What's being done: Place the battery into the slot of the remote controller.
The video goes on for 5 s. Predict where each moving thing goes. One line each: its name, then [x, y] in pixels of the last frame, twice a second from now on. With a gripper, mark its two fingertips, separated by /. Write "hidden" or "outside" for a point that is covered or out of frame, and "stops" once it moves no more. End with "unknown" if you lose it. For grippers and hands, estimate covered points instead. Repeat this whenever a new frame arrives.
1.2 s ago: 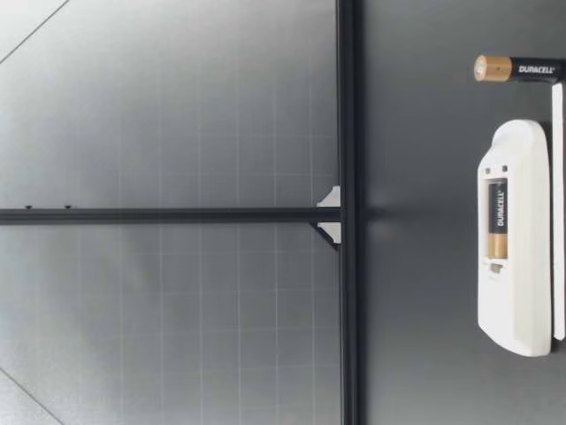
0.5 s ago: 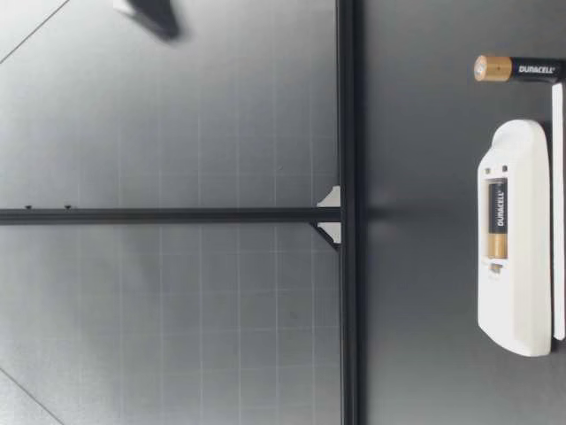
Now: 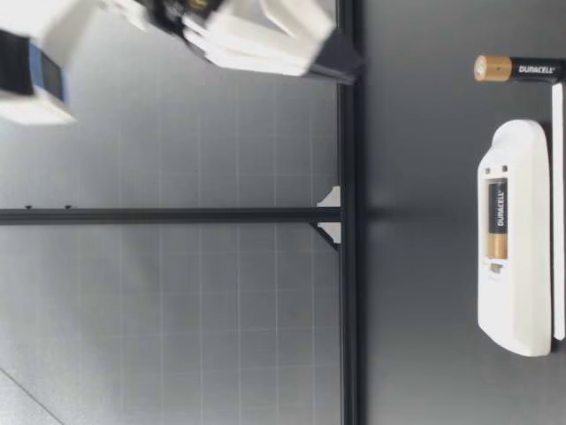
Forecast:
black and copper Duracell battery: [519, 69] [519, 69] [519, 69] [519, 69] [449, 109] [405, 161] [423, 189] [457, 199] [480, 204] [492, 203] [498, 200]
robot's left gripper: outside outside outside outside outside [298, 394]/[298, 394] [410, 333]/[410, 333] [464, 324]/[464, 324] [471, 328]/[471, 328] stops
robot's right gripper: [318, 57]/[314, 63] [422, 50]/[393, 69] [468, 52]/[433, 71] [464, 55]/[447, 64] [405, 70]/[396, 76] [289, 138]/[286, 139] [377, 153]/[370, 154] [412, 165]/[403, 165] [428, 167]/[418, 167] [453, 168]/[442, 168] [456, 165]/[430, 165]

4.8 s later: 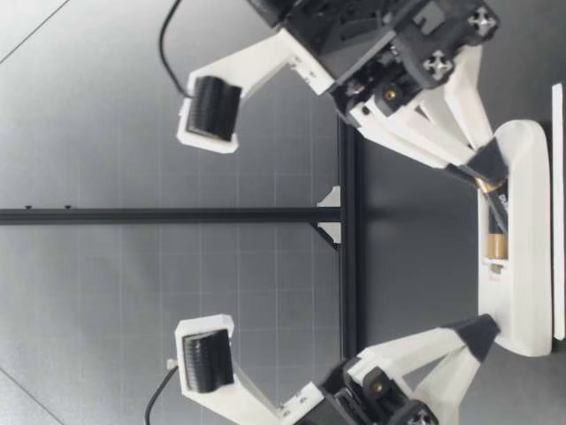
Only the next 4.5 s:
black and copper Duracell battery: [497, 202] [499, 198] [499, 198] [499, 198] [500, 207] [504, 217] [506, 218] stops
robot's left gripper: [470, 328]/[470, 328] [471, 328]/[471, 328] [471, 328]/[471, 328] [473, 330]/[473, 330] [473, 330]/[473, 330] [474, 324]/[474, 324] [473, 323]/[473, 323] [428, 252]/[428, 252] [476, 217]/[476, 217] [435, 237]/[435, 237]
robot's right gripper: [459, 160]/[447, 161] [426, 183]/[403, 179] [357, 129]/[369, 121] [429, 134]/[433, 130] [433, 142]/[437, 138] [448, 163]/[451, 159] [461, 153]/[463, 149] [329, 109]/[331, 106] [332, 91]/[335, 89] [316, 99]/[318, 97]

